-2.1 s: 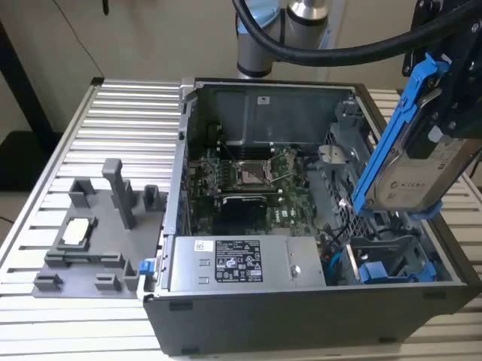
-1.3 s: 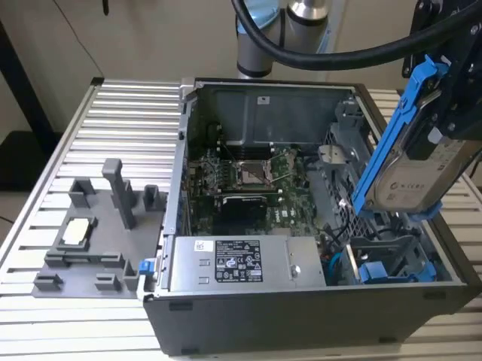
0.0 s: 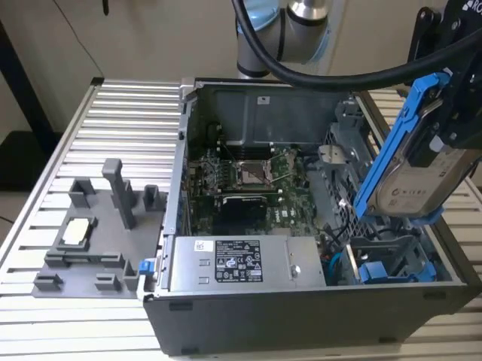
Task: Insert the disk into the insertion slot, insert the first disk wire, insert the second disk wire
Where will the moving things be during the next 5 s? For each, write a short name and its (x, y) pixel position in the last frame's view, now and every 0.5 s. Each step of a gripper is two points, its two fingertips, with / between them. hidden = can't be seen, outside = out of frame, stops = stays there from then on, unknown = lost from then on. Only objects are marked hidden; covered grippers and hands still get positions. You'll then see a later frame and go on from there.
hard disk in blue caddy: (429, 159) (427, 162) (426, 165) (425, 167) (423, 171) (421, 176) (419, 181) (417, 189) (415, 195) (414, 200) (413, 204)
gripper: (397, 156)/(405, 169) (397, 157)/(405, 170) (396, 158)/(403, 172) (394, 162)/(401, 175) (393, 164)/(400, 177) (392, 167)/(399, 180) (390, 173)/(397, 186) (388, 179)/(394, 192) (386, 184)/(392, 197) (385, 188)/(391, 201) (385, 191)/(391, 205)

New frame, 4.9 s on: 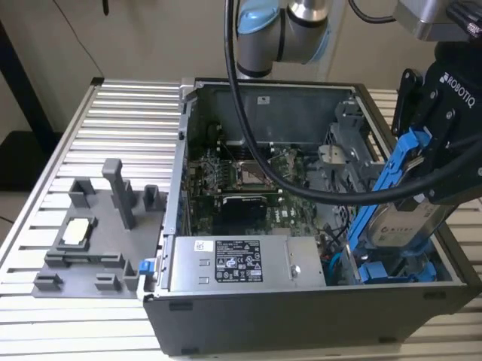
hard disk in blue caddy: (413, 203) (413, 206) (414, 209) (414, 212) (413, 214) (412, 215) (411, 218) (409, 221) (407, 225) (405, 228) (404, 231)
gripper: (385, 191)/(391, 204) (387, 193)/(393, 206) (390, 195)/(396, 209) (389, 198)/(395, 211) (388, 200)/(394, 213) (388, 200)/(394, 213) (388, 201)/(395, 214) (386, 204)/(392, 217) (383, 208)/(389, 221) (380, 213)/(386, 225) (379, 214)/(385, 227)

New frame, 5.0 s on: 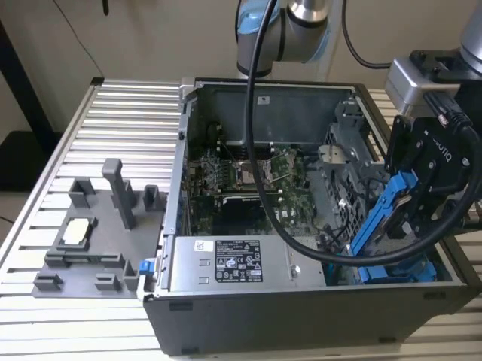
hard disk in blue caddy: (404, 231) (385, 253) (374, 266) stops
gripper: (379, 214)/(385, 227) (378, 212)/(386, 229) (378, 207)/(389, 231) (384, 198)/(395, 222) (384, 190)/(394, 215) (383, 183)/(392, 209) (388, 183)/(397, 209) (398, 183)/(409, 209) (408, 183)/(420, 208) (409, 186)/(423, 211) (407, 186)/(420, 211)

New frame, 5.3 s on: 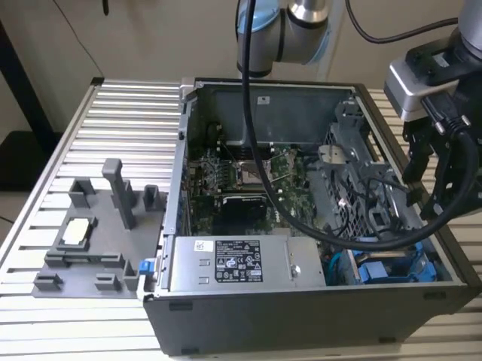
gripper: (406, 188)/(419, 212) (404, 190)/(417, 214) (406, 195)/(414, 211) (406, 195)/(414, 211) (407, 198)/(412, 209) (408, 199)/(413, 209) (409, 203)/(412, 208) (408, 206)/(411, 212) (404, 210)/(407, 215) (399, 211)/(402, 216) (398, 212)/(401, 217)

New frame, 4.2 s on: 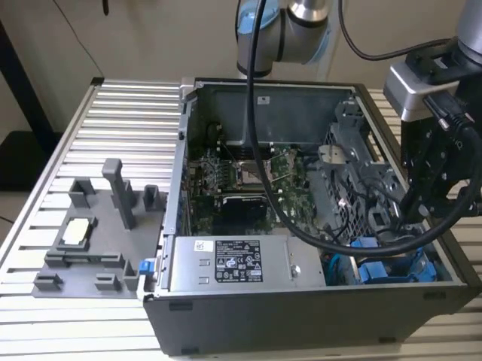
gripper: (401, 210)/(404, 215) (399, 212)/(402, 217) (398, 212)/(401, 217) (398, 214)/(401, 219) (397, 215)/(400, 221) (397, 217)/(400, 222) (399, 219)/(401, 224) (401, 220)/(404, 225) (401, 222)/(404, 227) (399, 223)/(401, 228) (399, 225)/(402, 230)

